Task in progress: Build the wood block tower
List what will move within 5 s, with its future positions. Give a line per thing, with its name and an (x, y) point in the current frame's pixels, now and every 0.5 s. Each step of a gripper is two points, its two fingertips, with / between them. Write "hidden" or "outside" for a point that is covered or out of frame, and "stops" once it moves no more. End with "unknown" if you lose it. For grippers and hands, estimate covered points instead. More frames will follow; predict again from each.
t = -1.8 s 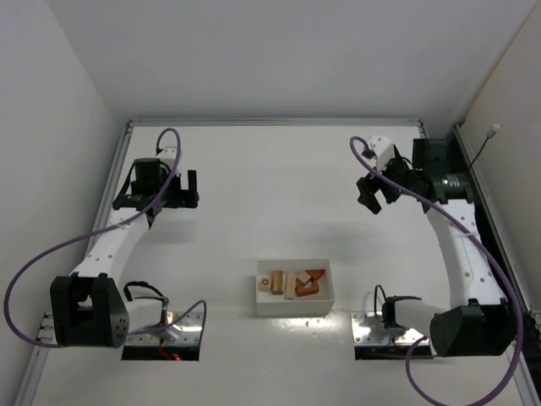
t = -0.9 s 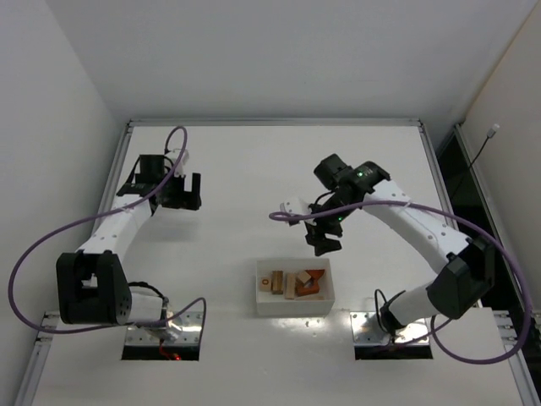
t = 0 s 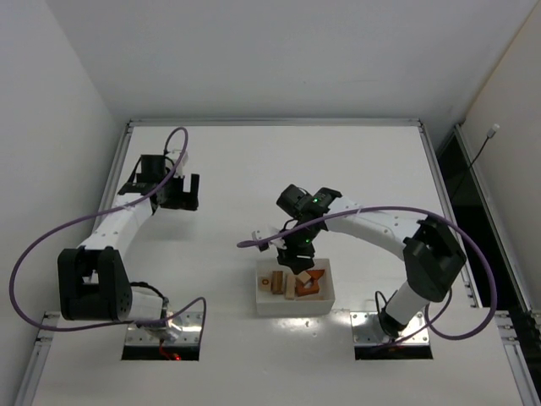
white plastic bin: (294, 287) (296, 286) (300, 251) (303, 182) (298, 192) (267, 173) (268, 168) (268, 162) (269, 154) (279, 149) (311, 147)
wooden cube with ring mark: (265, 283) (268, 283) (269, 283) hidden hidden hidden hidden hidden hidden hidden (277, 208)
small wooden cube: (304, 277) (306, 275) (307, 274) hidden hidden hidden (186, 253) stops
striped wooden block: (277, 282) (280, 282) (282, 282) hidden hidden hidden hidden (253, 178) (249, 207) (247, 221) (247, 221)
light wooden plank: (290, 285) (293, 285) (295, 284) hidden hidden hidden hidden (268, 228) stops
light wooden plank: (309, 296) (313, 294) (314, 293) hidden hidden hidden (264, 214) (258, 218) (254, 221) stops
red-brown arch block: (308, 288) (310, 285) (311, 283) hidden hidden hidden (238, 206) (237, 207) (233, 209) stops
red-brown triangle block: (315, 274) (317, 272) (319, 271) hidden hidden hidden (234, 259) stops
robot's left gripper: (171, 201)/(198, 204) (171, 202)/(198, 205) (167, 202)/(195, 204) (164, 198)/(192, 198) (157, 197)/(186, 197) (156, 195)/(185, 196) (151, 182)/(181, 183) (151, 182)/(181, 183) (150, 182)/(181, 183) (150, 182)/(180, 183) (153, 174)/(183, 177)
robot's right gripper: (294, 273)/(290, 261) (294, 271)/(294, 271) (299, 232)/(299, 232) (308, 177)/(308, 177) (298, 185)/(298, 185) (264, 169)/(264, 169) (257, 145)/(257, 145) (261, 160)/(261, 160) (266, 157)/(266, 157) (270, 138)/(270, 138) (312, 125)/(312, 125)

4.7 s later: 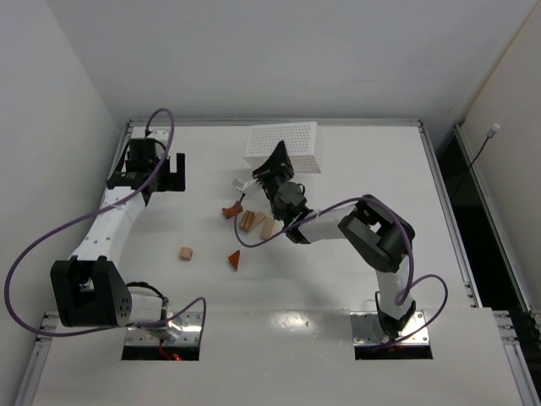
white plastic bin: (283, 148) (321, 148) (348, 152) (375, 156) (383, 161) stops
striped wooden block: (247, 221) (247, 221) (247, 221) (247, 221) (247, 221) (247, 221) (247, 221) (247, 221) (238, 216) (234, 214) (234, 214)
robot's left gripper: (150, 181)/(181, 182) (156, 170)/(185, 173) (162, 170)/(191, 174) (166, 175)/(194, 179) (168, 178)/(195, 182) (171, 182)/(198, 186) (232, 207)/(240, 214) (262, 226)/(264, 228) (252, 223)/(253, 225) (235, 205)/(256, 217) (255, 214)/(277, 228)
robot's right gripper: (282, 141)/(282, 141) (317, 137)/(317, 137) (358, 163)/(358, 163) (391, 151)/(391, 151) (393, 163)/(410, 159) (393, 153)/(422, 144) (356, 208)/(376, 199) (354, 214)/(373, 203) (355, 208)/(375, 198) stops

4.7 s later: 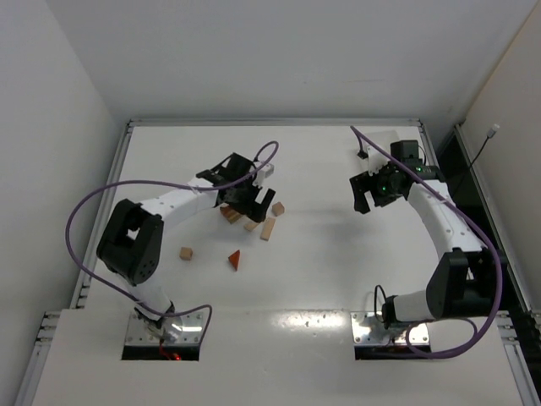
wooden cube with ring mark: (277, 208) (277, 208) (277, 208) (277, 208) (277, 208) hidden (283, 208) (291, 209) stops
light wooden plank: (268, 228) (268, 228) (268, 228) (268, 228) (268, 228) (267, 224) (270, 214) (276, 213) (273, 210) (268, 206) (267, 207)
light wooden plank: (254, 222) (254, 222) (254, 222) (256, 223) (258, 224) (260, 221) (263, 213) (269, 211) (265, 209) (260, 206) (259, 205)
robot's left gripper: (245, 207)/(265, 220) (248, 215)/(271, 228) (249, 215)/(273, 226) (254, 221)/(277, 233) (256, 222)/(277, 232) (261, 222)/(271, 226) (259, 205)/(270, 206) (275, 213)/(286, 215) (261, 205)/(272, 205) (258, 204)/(273, 205) (249, 202)/(272, 205)

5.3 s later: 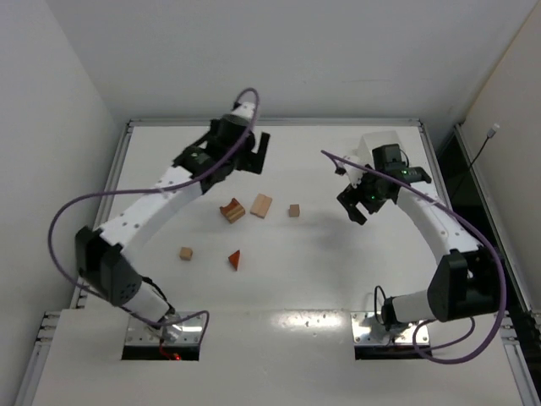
wooden cube with ring mark: (294, 211) hidden hidden (287, 212) (285, 212) (285, 212) (286, 213) (286, 213) (284, 205) (279, 197) (274, 201)
robot's left gripper: (228, 151)/(258, 160) (163, 180)/(193, 184) (159, 187)/(188, 188) (156, 190)/(185, 190) (158, 195)/(186, 194) (156, 194)/(184, 193) (155, 194)/(184, 193) (155, 196)/(183, 195) (156, 199)/(184, 198) stops
robot's right gripper: (350, 218)/(365, 199) (310, 212)/(315, 194) (300, 222)/(302, 206) (294, 216)/(294, 215) (295, 222)/(297, 208) (286, 214)/(297, 204) (283, 218)/(296, 210) (284, 218)/(293, 212) (283, 214)/(288, 211) (272, 186)/(275, 181) (273, 204)/(275, 200)

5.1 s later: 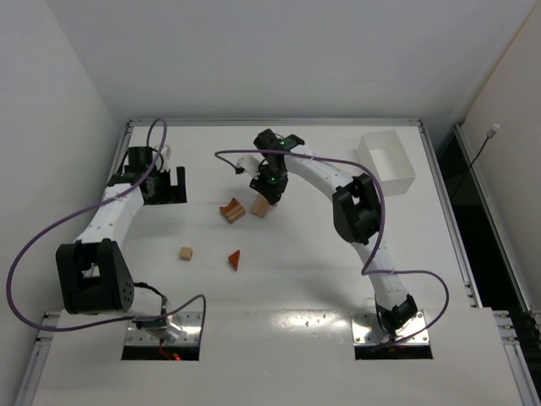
robot's left gripper: (159, 202)/(186, 200) (159, 201)/(186, 199) (158, 202)/(186, 200) (157, 203)/(185, 201) (156, 219)/(184, 217) (163, 218)/(186, 216) (179, 222)/(203, 222) (162, 230)/(186, 237) (172, 253)/(190, 261) (183, 259)/(195, 265) (187, 256)/(192, 259)
robot's right gripper: (272, 202)/(273, 198) (262, 200)/(263, 195) (261, 202)/(263, 197) (259, 203)/(263, 192) (263, 179)/(272, 162) (308, 174)/(325, 156) (317, 177)/(334, 160) (322, 186)/(338, 168) stops

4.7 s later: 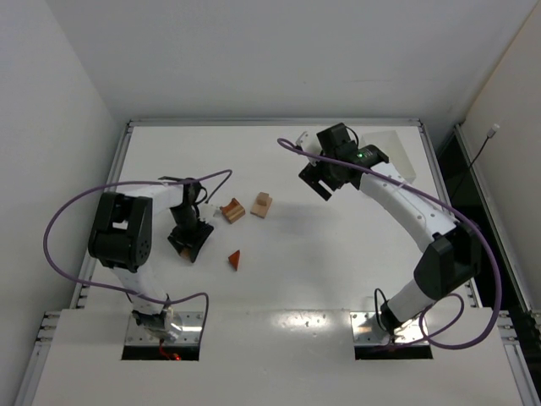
small wooden cube: (186, 253) (184, 246) hidden hidden hidden hidden (221, 224) hidden hidden hidden hidden
robot's left gripper: (186, 257)/(195, 262) (185, 249)/(191, 251) (201, 208)/(207, 210) (223, 231)/(228, 232) (220, 230)/(226, 230) (208, 221)/(224, 222) (211, 219)/(224, 220) (215, 223)/(226, 224) (217, 226)/(225, 226) (216, 222)/(226, 223) (220, 220)/(225, 221)

